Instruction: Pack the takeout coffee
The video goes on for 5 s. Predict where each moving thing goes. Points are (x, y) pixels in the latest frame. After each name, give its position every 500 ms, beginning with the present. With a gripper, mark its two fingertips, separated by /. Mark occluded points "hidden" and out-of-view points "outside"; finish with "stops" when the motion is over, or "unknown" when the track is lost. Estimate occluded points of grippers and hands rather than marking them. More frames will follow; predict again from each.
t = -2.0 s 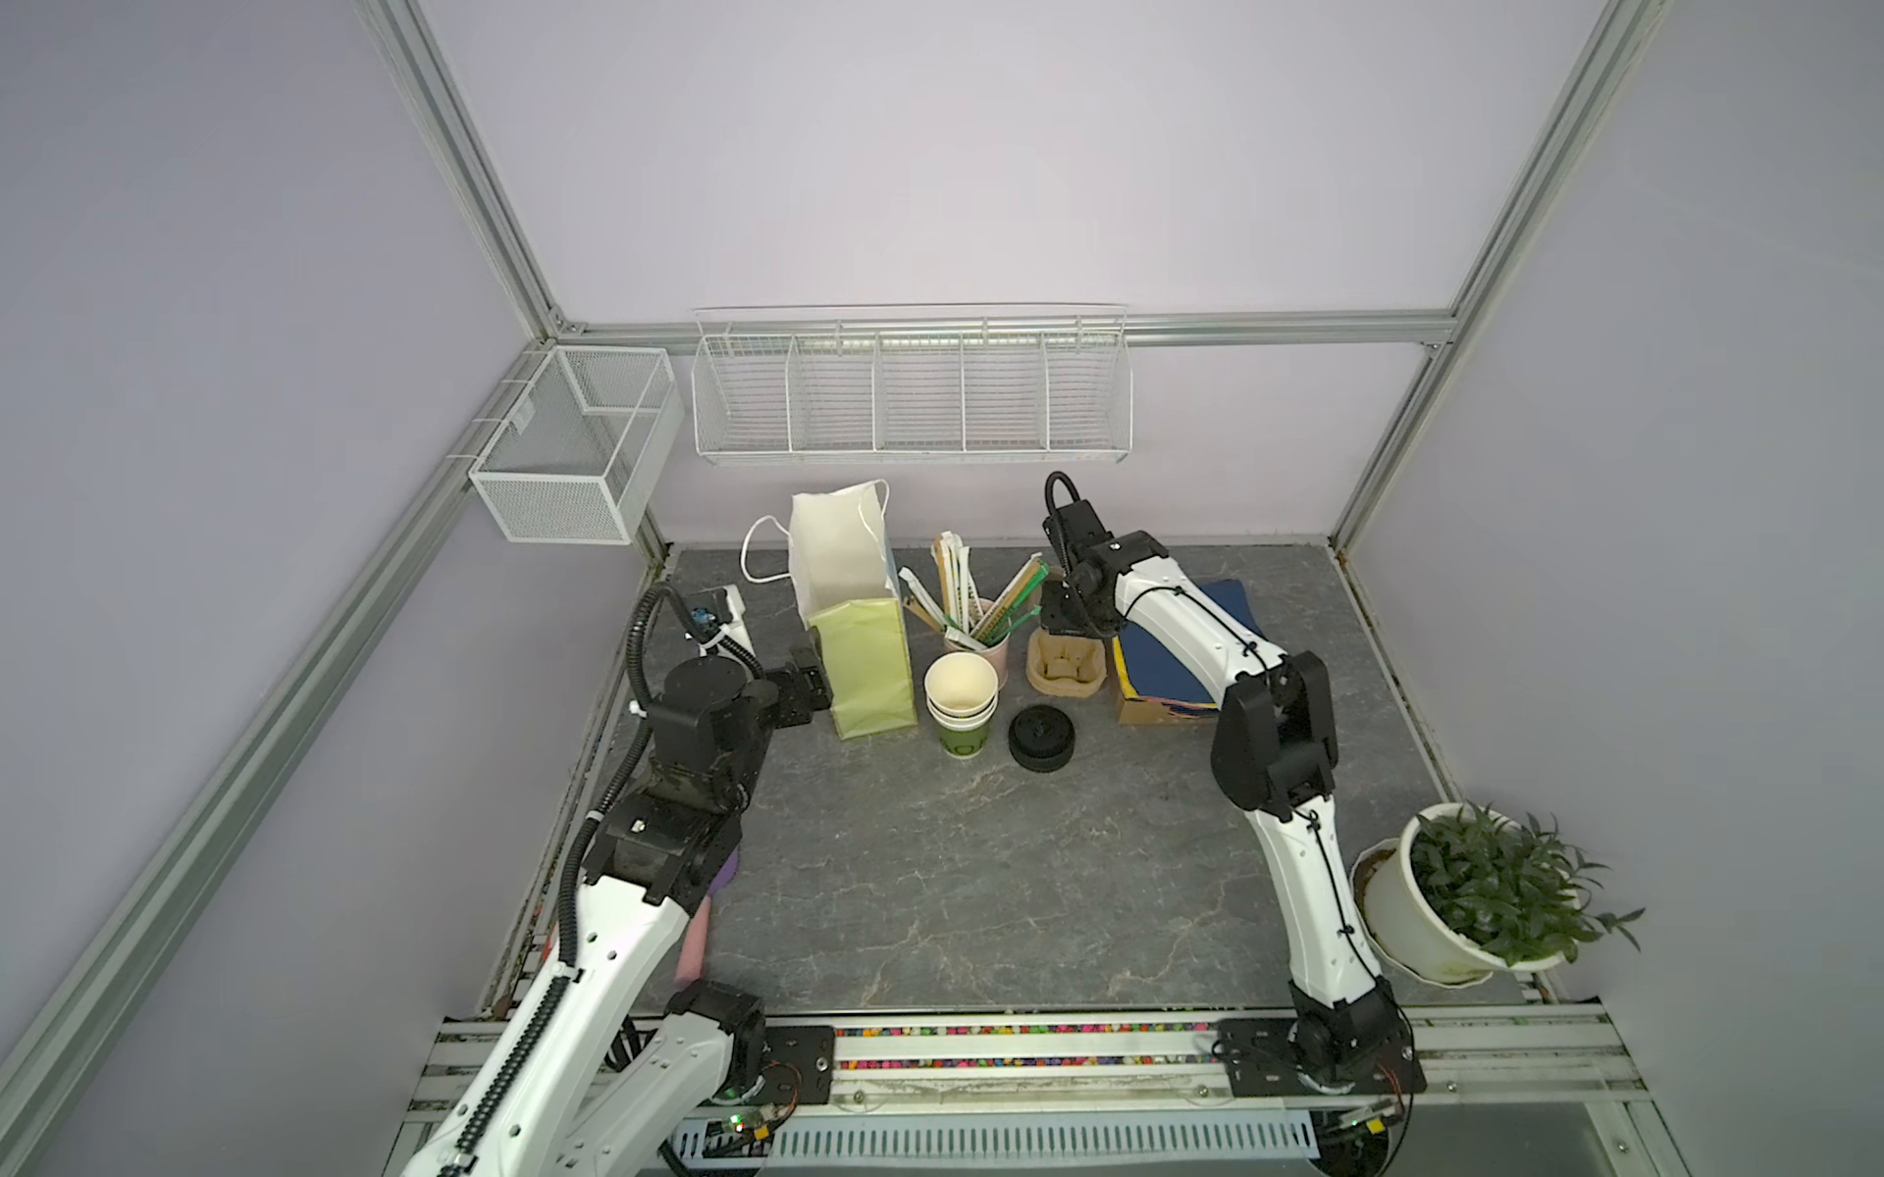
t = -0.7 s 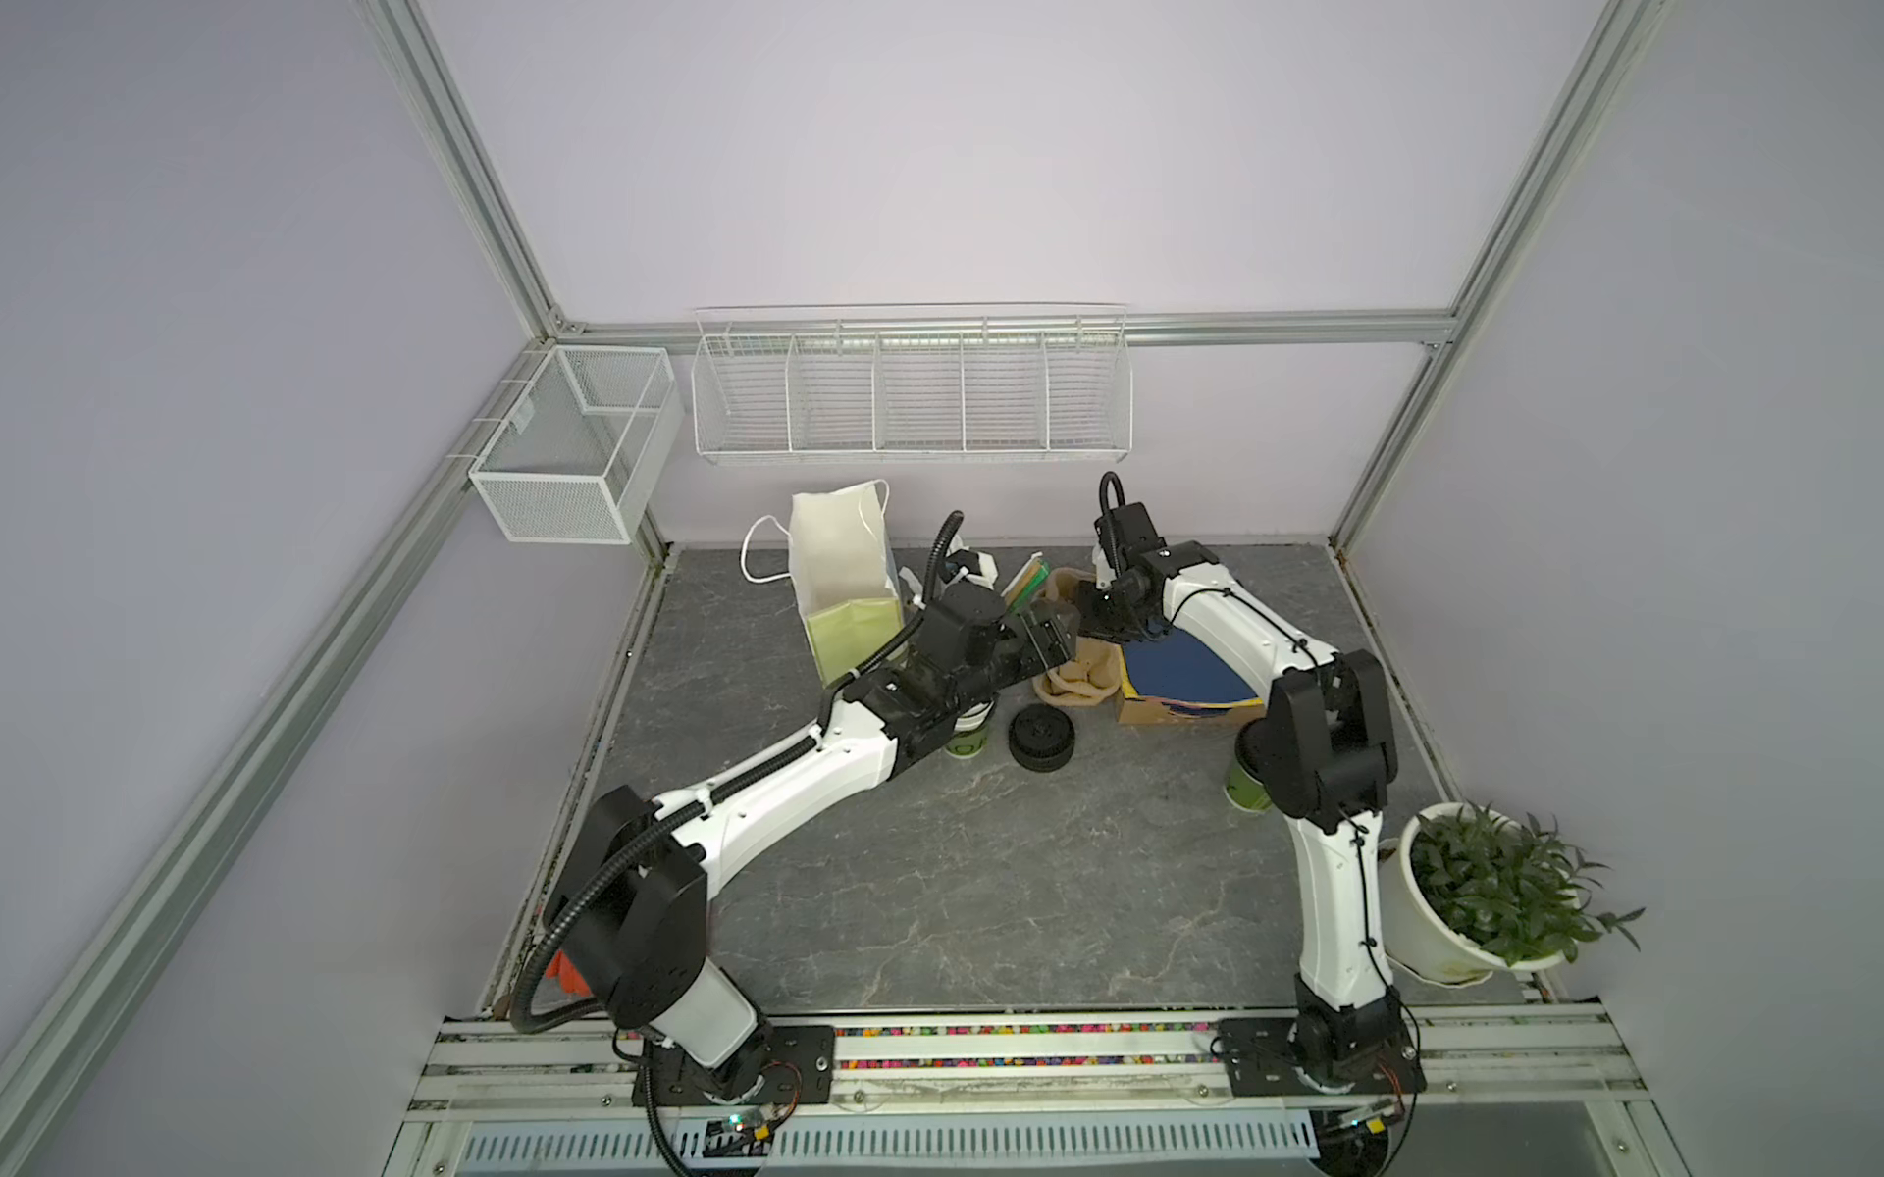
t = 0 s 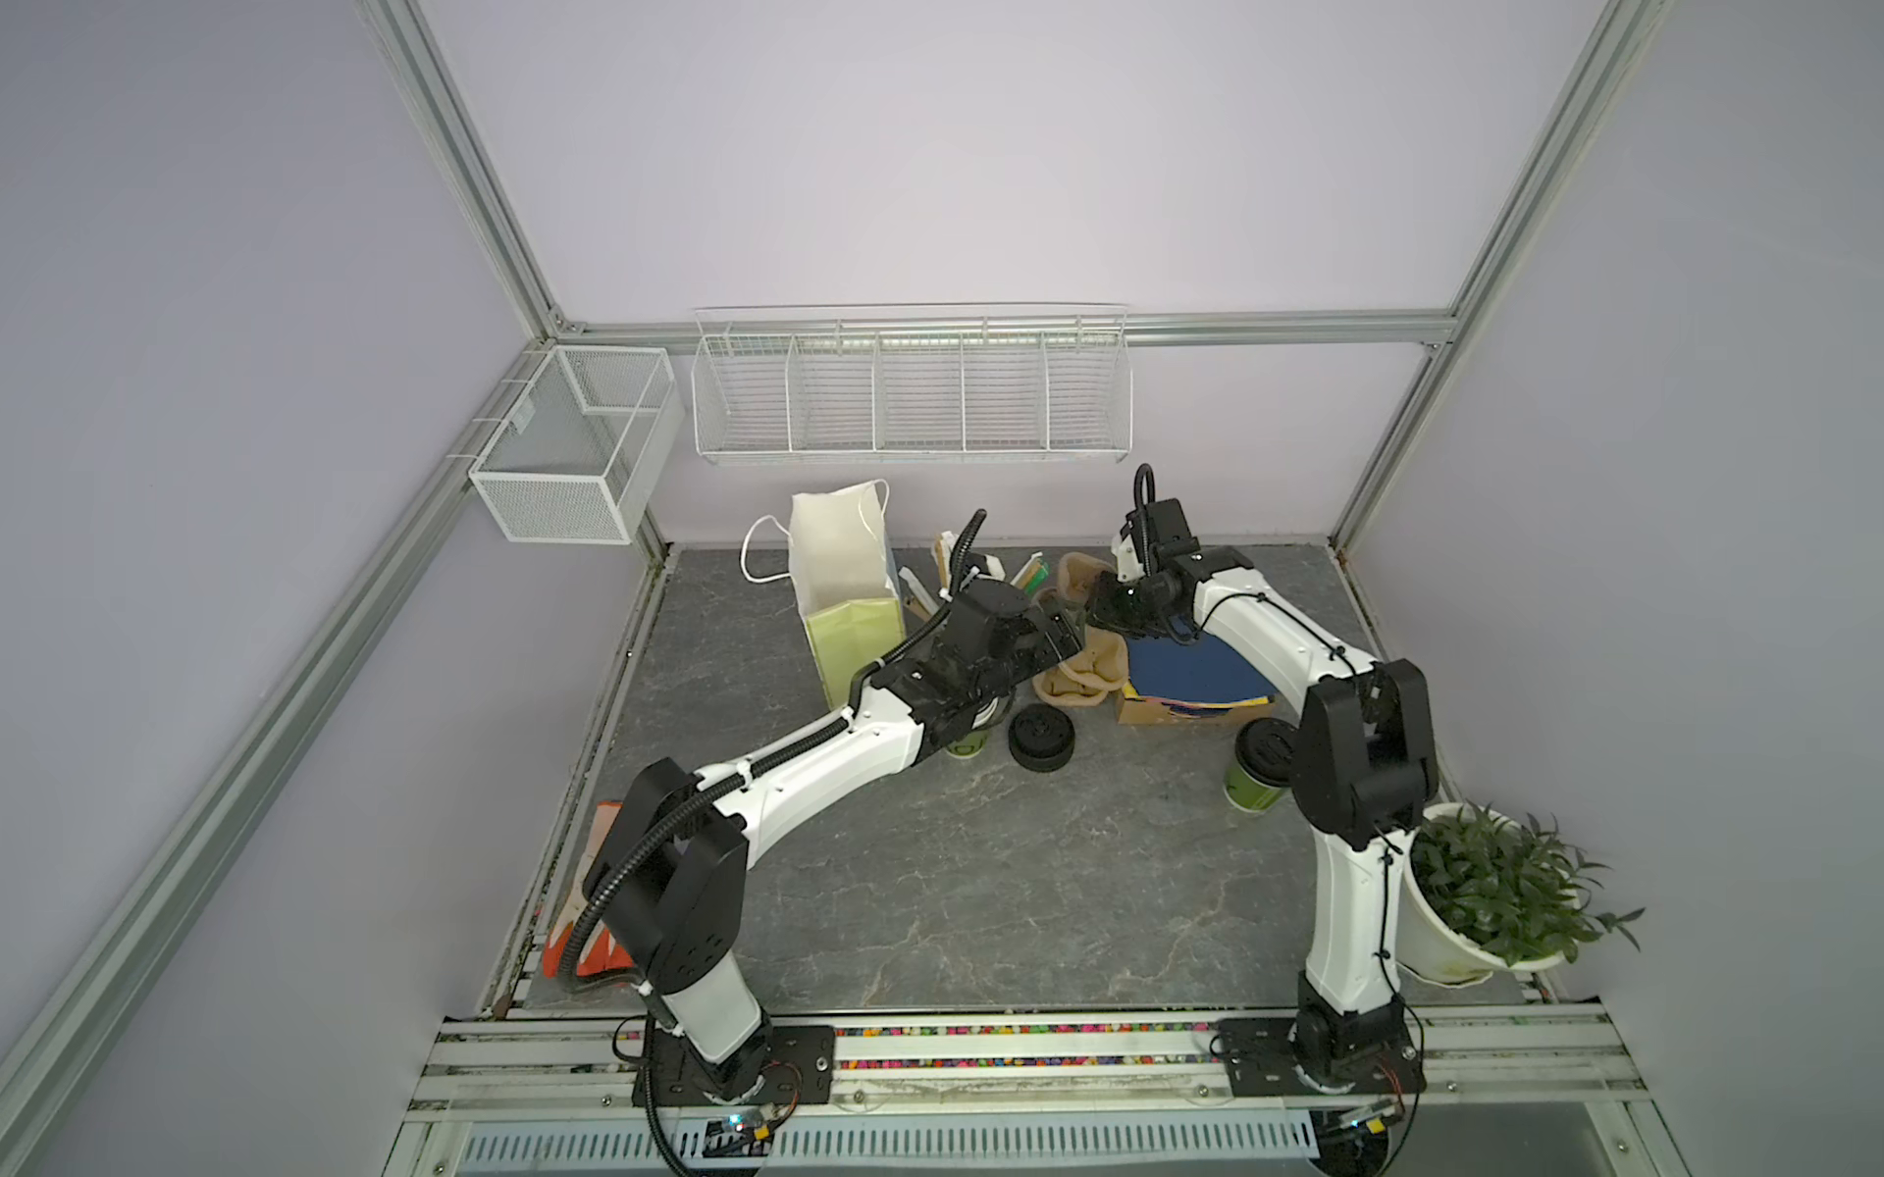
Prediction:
robot's left gripper: (1031, 641)/(1082, 613) (1006, 669)/(1056, 638) (1003, 666)/(1049, 637) (1015, 669)/(1057, 642) stops

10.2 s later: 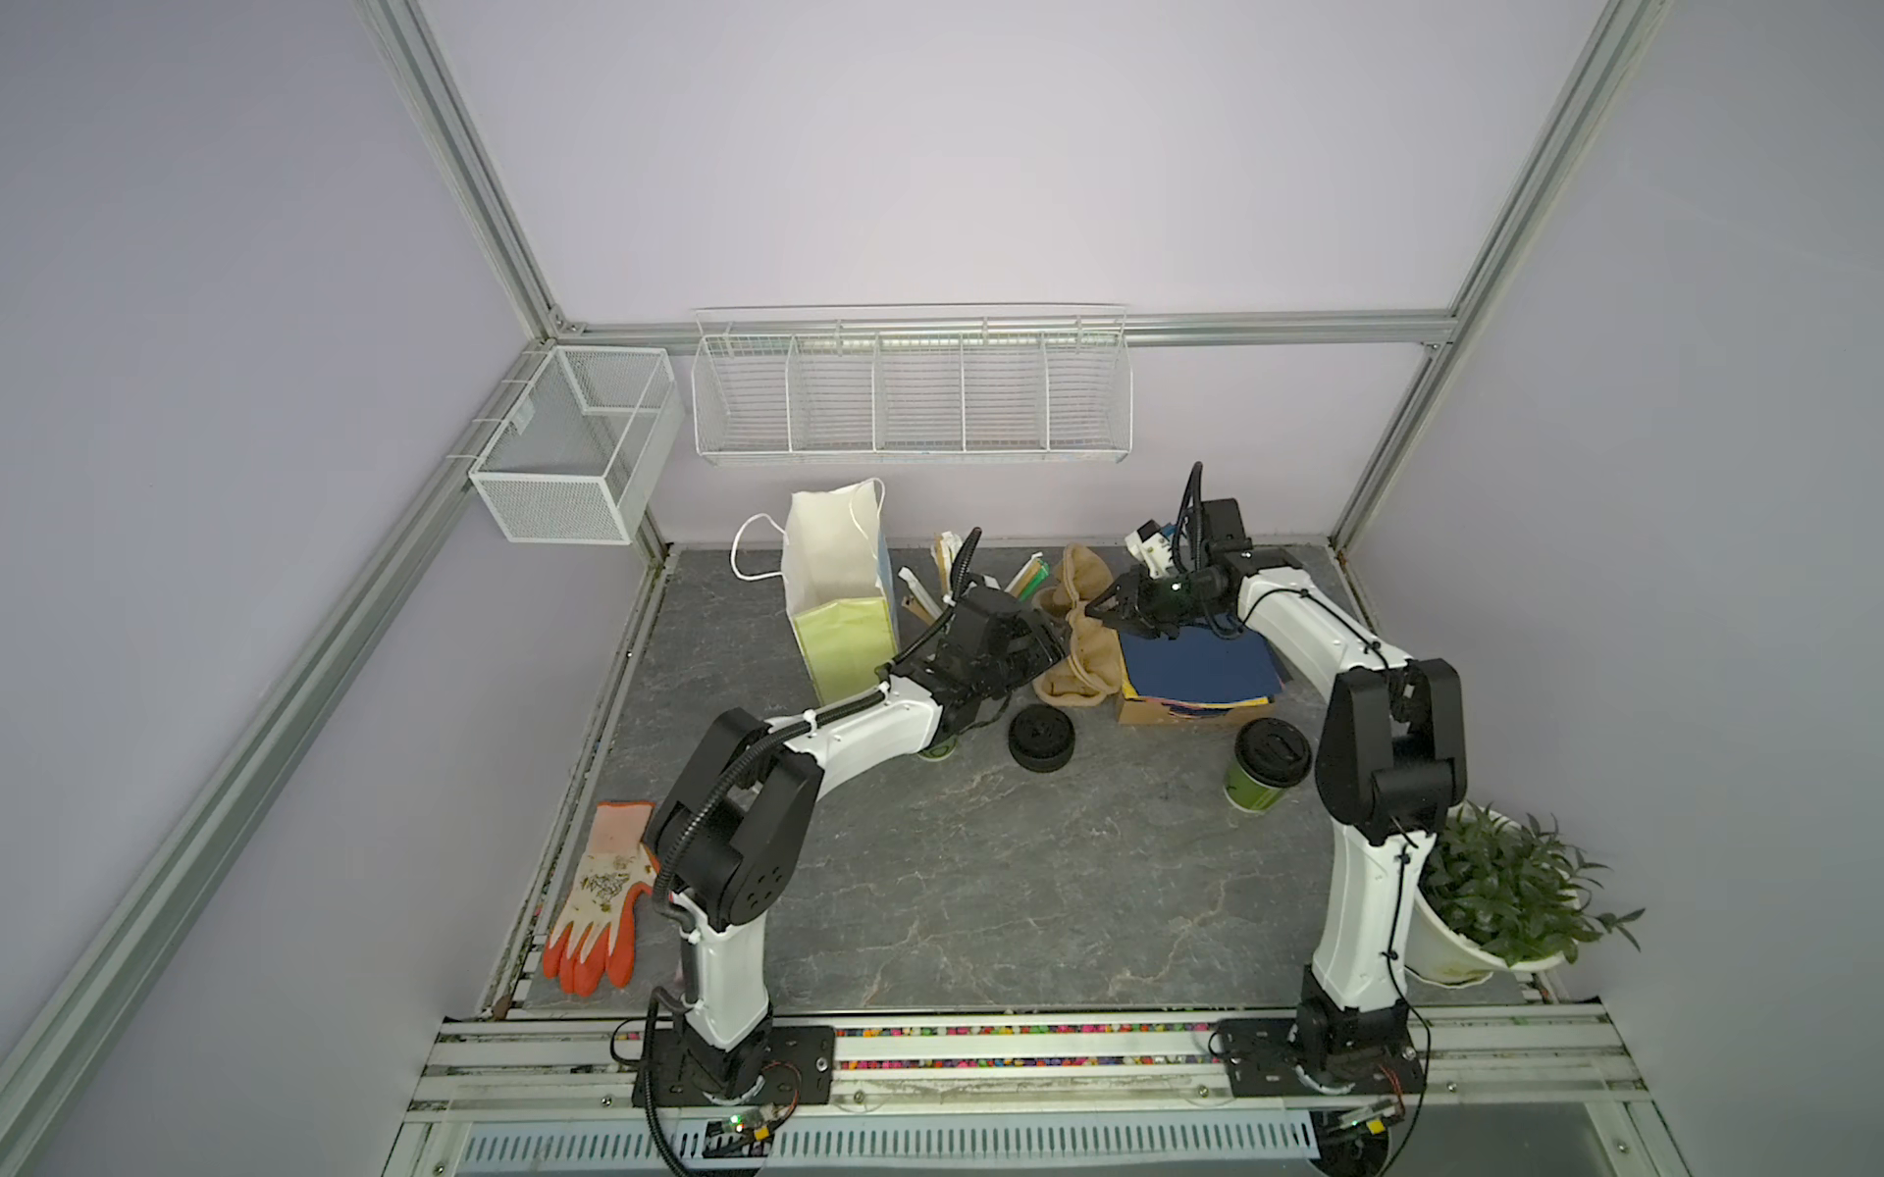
robot's left gripper: (1036, 654)/(1071, 630) (1033, 654)/(1069, 630) (1031, 656)/(1066, 632) (1028, 658)/(1064, 634) (1025, 660)/(1062, 636) (1025, 659)/(1063, 636) (1021, 661)/(1059, 639) (1005, 678)/(1043, 656) (1007, 672)/(1045, 649) (1007, 663)/(1045, 640) (1003, 657)/(1040, 634)
robot's right gripper: (1086, 612)/(1096, 620) (1086, 613)/(1096, 620) (1085, 614)/(1096, 621) (1084, 615)/(1095, 622) (1085, 616)/(1096, 623) (1087, 620)/(1098, 627) (1083, 624)/(1095, 631) (1060, 626)/(1071, 632) (1065, 632)/(1088, 636) (1071, 669)/(1099, 669) (1056, 678)/(1085, 674)

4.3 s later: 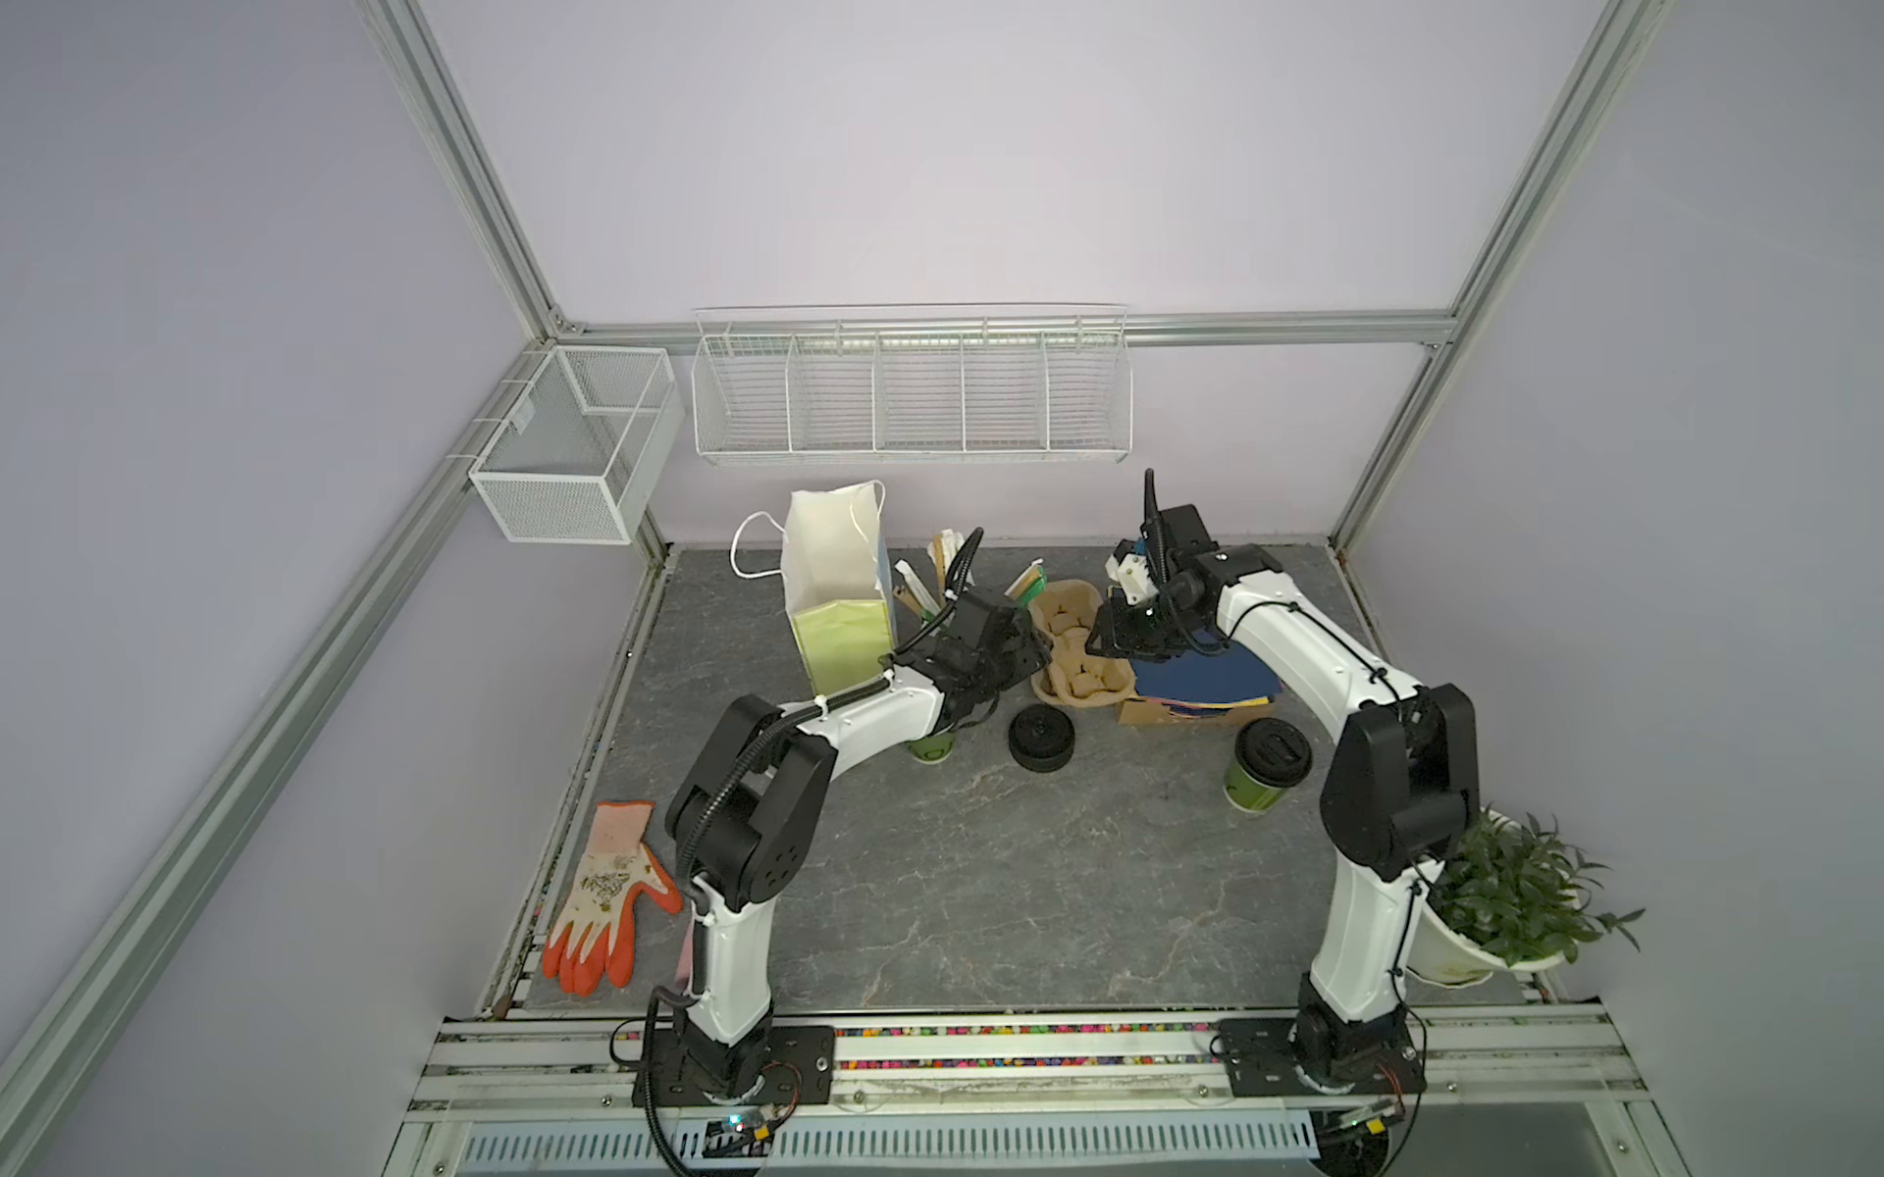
robot's right gripper: (1086, 651)/(1112, 653) (1057, 673)/(1086, 670) (1044, 681)/(1073, 675) (1049, 681)/(1078, 673) stops

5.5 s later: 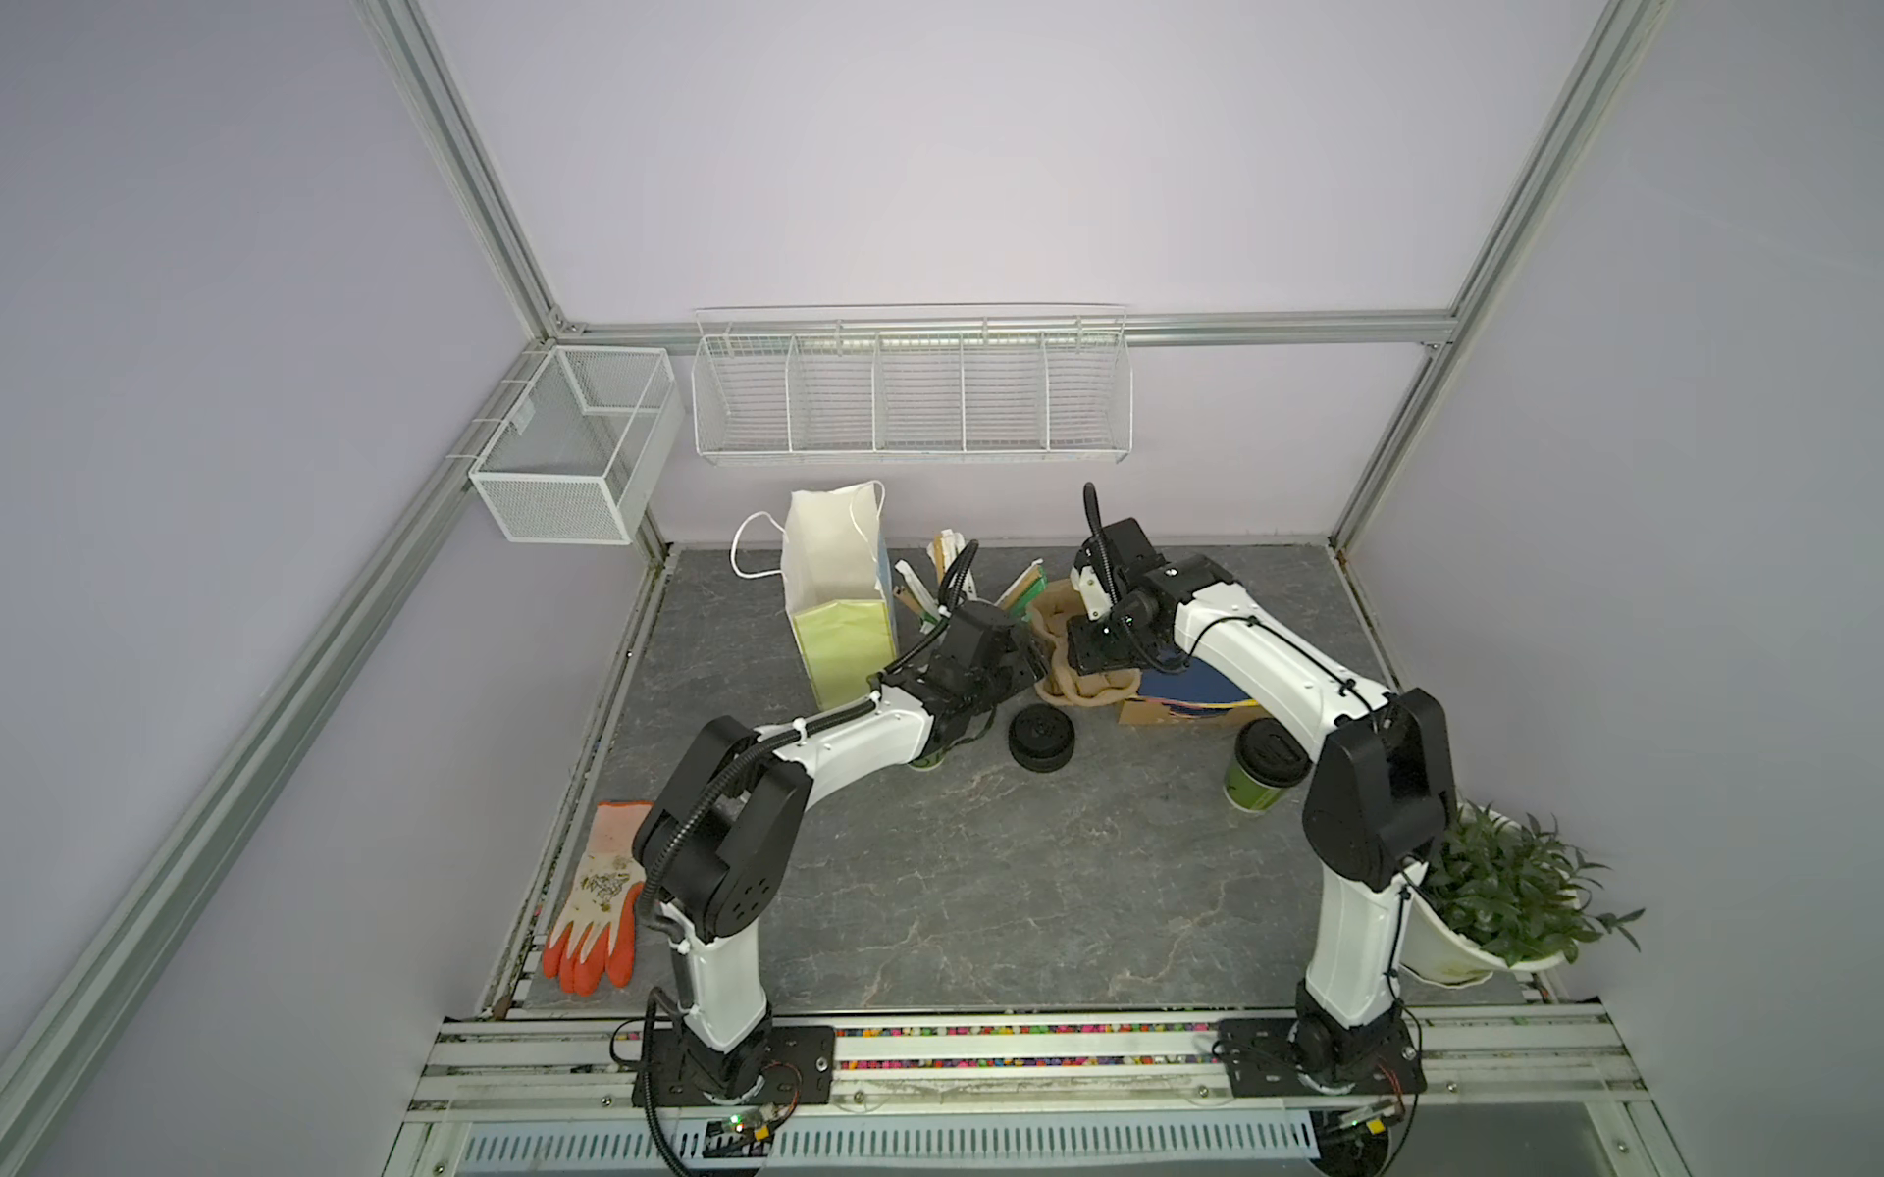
robot's left gripper: (1007, 670)/(1044, 647) (1015, 661)/(1054, 641) (1017, 665)/(1058, 645) (1015, 665)/(1056, 646) (1015, 665)/(1056, 646) (1019, 665)/(1060, 646) (1048, 656)/(1085, 635) stops
robot's right gripper: (1070, 661)/(1097, 657) (1063, 635)/(1095, 631) (1069, 641)/(1095, 636) (1066, 639)/(1090, 634) (1068, 639)/(1086, 636) (1104, 619)/(1119, 621) stops

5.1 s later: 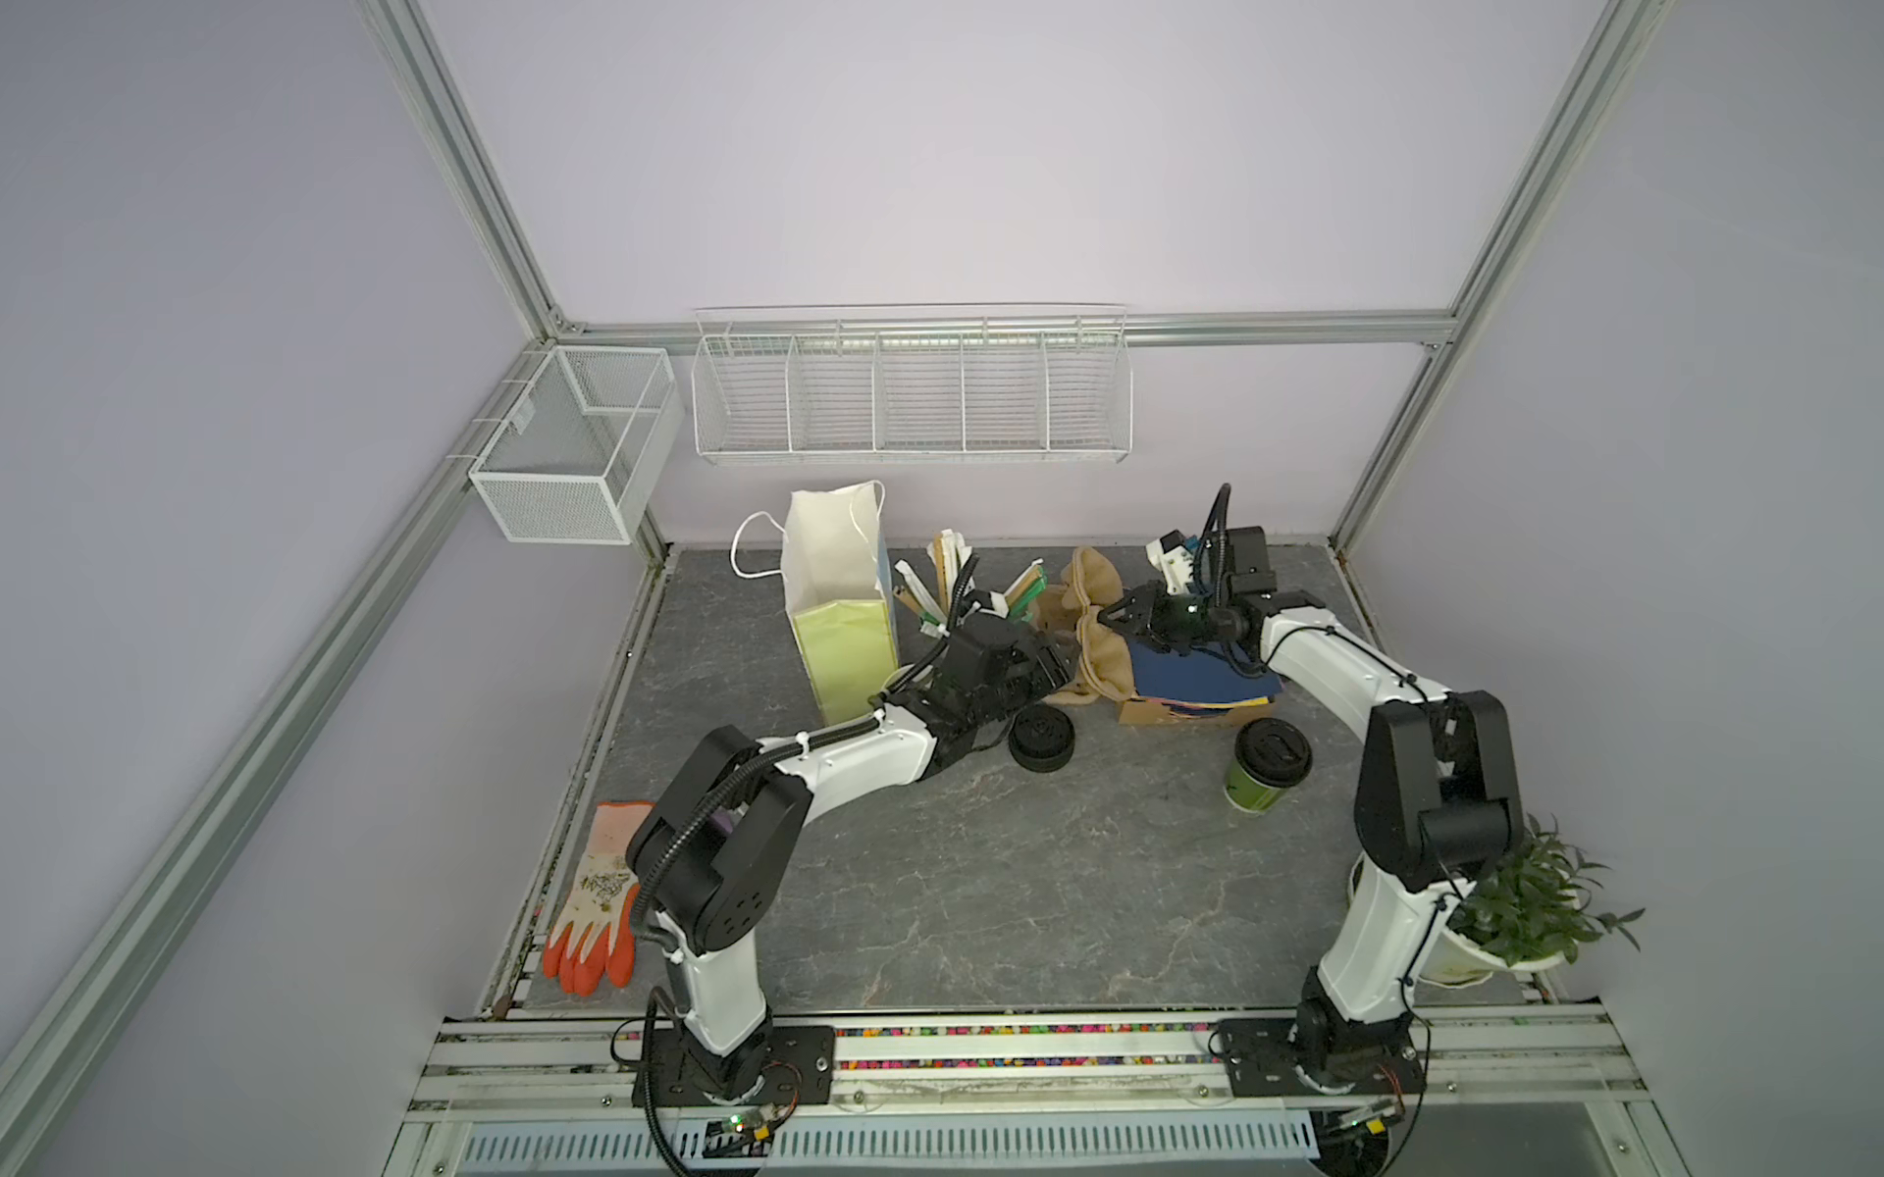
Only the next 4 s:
robot's left gripper: (1045, 669)/(1080, 648) (1045, 670)/(1080, 650) (1039, 671)/(1077, 653) (1029, 669)/(1067, 651) (1029, 660)/(1068, 643) stops
robot's right gripper: (1098, 619)/(1108, 625) (1096, 620)/(1105, 627) (1095, 624)/(1104, 630) (1080, 630)/(1090, 636) (1086, 622)/(1097, 627) (1069, 643)/(1077, 646) (1061, 656)/(1087, 660) stops

